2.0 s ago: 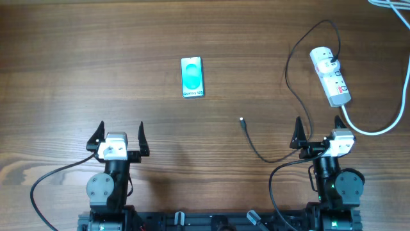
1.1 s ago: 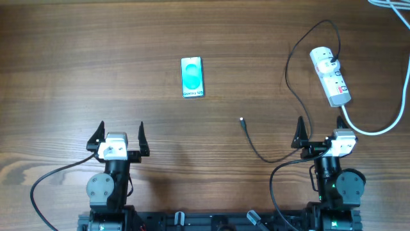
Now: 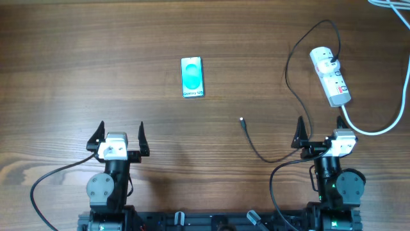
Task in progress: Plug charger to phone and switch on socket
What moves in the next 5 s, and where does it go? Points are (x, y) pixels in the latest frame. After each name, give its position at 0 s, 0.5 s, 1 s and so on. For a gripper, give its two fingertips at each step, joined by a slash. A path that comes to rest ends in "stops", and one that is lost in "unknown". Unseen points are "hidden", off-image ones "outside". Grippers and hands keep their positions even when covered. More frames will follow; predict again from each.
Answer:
robot's left gripper: (104, 122)/(140, 123) (104, 122)/(140, 123) (104, 122)/(140, 123) (95, 121)/(133, 118) (91, 112)/(127, 108) (139, 87)/(166, 73) (174, 92)/(177, 91) (171, 99)/(199, 93) (176, 80)/(202, 75) (184, 81)/(207, 80) (183, 84)/(208, 83)

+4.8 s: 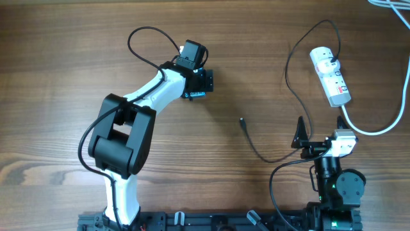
blue-screen Galaxy phone: (193, 77) (191, 78) (188, 94) (185, 111) (182, 122) (182, 120) (185, 115) (186, 108) (189, 105) stops
robot's left gripper: (183, 83)/(208, 83) (182, 87)/(201, 86) (178, 107)/(196, 106) (174, 126)/(203, 125) (170, 120)/(198, 118) (171, 118)/(194, 117) (173, 118)/(193, 117) (180, 107)/(197, 103) (184, 105)/(199, 100) stops
robot's right gripper: (301, 117)/(337, 117) (301, 117)/(337, 117) (301, 117)/(337, 117) (301, 117)/(337, 117) (301, 117)/(337, 117) (301, 117)/(337, 117) (301, 117)/(337, 117) (301, 118)/(337, 117) (293, 91)/(323, 93) (196, 112)/(213, 109) (189, 108)/(202, 107)

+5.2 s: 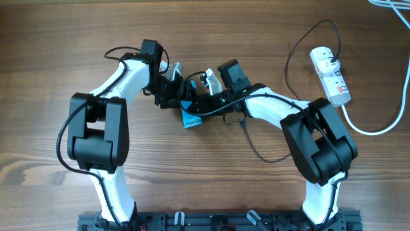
blue-screen Galaxy phone: (190, 104) (187, 99) (182, 81) (181, 80) (180, 78) (177, 86) (176, 98) (180, 105) (182, 102) (181, 91) (180, 81)
robot's left gripper: (183, 104)/(198, 99) (182, 105)/(200, 99) (187, 79)/(188, 75) (188, 78)/(188, 76) (187, 73)/(187, 72) (188, 73)/(188, 72) (173, 97)/(174, 97) (182, 102)/(183, 102) (182, 105)/(183, 105) (185, 80)/(186, 80) (181, 77)/(182, 77)
robot's right gripper: (187, 111)/(197, 110) (190, 110)/(190, 110) (185, 90)/(185, 90) (184, 89)/(184, 90) (183, 85)/(184, 86) (179, 84)/(184, 90) (199, 93)/(214, 97) (199, 93)/(215, 97) (199, 92)/(215, 97) (197, 89)/(217, 94) (221, 104)/(243, 105)

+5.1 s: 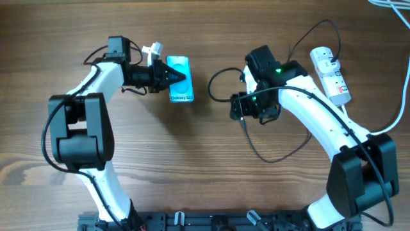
blue-screen Galaxy phone: (180, 79) (183, 80) (187, 81) (186, 78) (181, 68) (184, 68) (185, 67) (180, 59) (180, 58) (187, 60) (187, 59)
black charger cable plug: (243, 123) (244, 123) (245, 123) (243, 122) (228, 117) (186, 112) (186, 100) (183, 96) (184, 93) (186, 92) (188, 91)
robot's left gripper: (185, 77)/(185, 77) (192, 80)/(192, 80) (192, 80)/(192, 80) (192, 80)/(192, 80) (182, 64)/(182, 63) (191, 67)/(191, 67) (191, 66)/(190, 66) (185, 57)/(185, 57) (186, 57)/(186, 56) (193, 58)/(193, 58) (193, 58)/(193, 58)
robot's right gripper: (232, 116)/(255, 115) (247, 130)/(252, 129) (246, 122)/(252, 121) (245, 126)/(249, 125) (228, 117)/(228, 117) (180, 121)/(180, 121) (185, 103)/(185, 103) (182, 103)/(182, 103) (183, 100)/(183, 100) stops

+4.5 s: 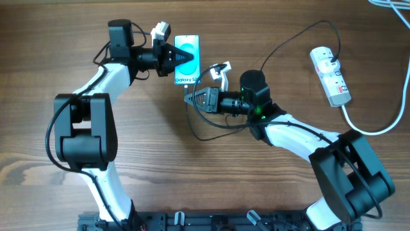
blue-screen Galaxy phone: (187, 60) (187, 59) (187, 59) (188, 59) (190, 59) (192, 59) (192, 56) (196, 59) (199, 61) (204, 63) (204, 63)
black charger cable plug: (186, 92) (188, 91) (189, 91) (189, 91) (191, 89) (194, 88) (195, 86) (196, 90) (199, 93) (202, 95) (202, 94)
robot's left gripper: (193, 58)/(193, 58) (193, 58)/(193, 58) (193, 58)/(193, 58) (195, 59)/(195, 58) (196, 58)/(196, 58) (198, 58)/(198, 57) (198, 55)/(198, 55) (202, 59)/(202, 58) (209, 62)/(209, 62) stops
robot's right gripper: (186, 98)/(186, 98) (186, 99)/(186, 99) (189, 97)/(189, 97) (188, 97)/(188, 98) (191, 95)/(192, 95) (194, 94)/(195, 94) (196, 90)/(196, 90) (203, 76)/(208, 83) (198, 103)/(202, 104) (197, 101)/(198, 101) (196, 98)/(197, 98)

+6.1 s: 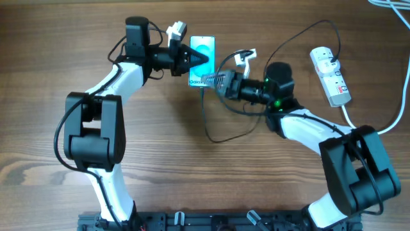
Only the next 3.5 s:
blue-screen Galaxy phone: (202, 62) (203, 72) (206, 81) (211, 84) (213, 85) (217, 86) stops
black charger cable plug: (202, 92) (205, 101) (210, 109) (212, 111) (214, 111) (217, 112) stops
robot's left gripper: (208, 60)/(208, 59) (211, 69)/(211, 69) (207, 82)/(208, 82) (209, 83)/(212, 82) (208, 82)/(212, 81) (204, 82)/(209, 81) (183, 80)/(207, 72) (183, 80)/(207, 72)
robot's right gripper: (202, 79)/(207, 83) (210, 88)/(219, 86) (229, 86)/(234, 91) (230, 92)/(241, 99) (301, 84)/(333, 94) (316, 82)/(348, 94) (356, 87)/(383, 106) (345, 79)/(368, 97)

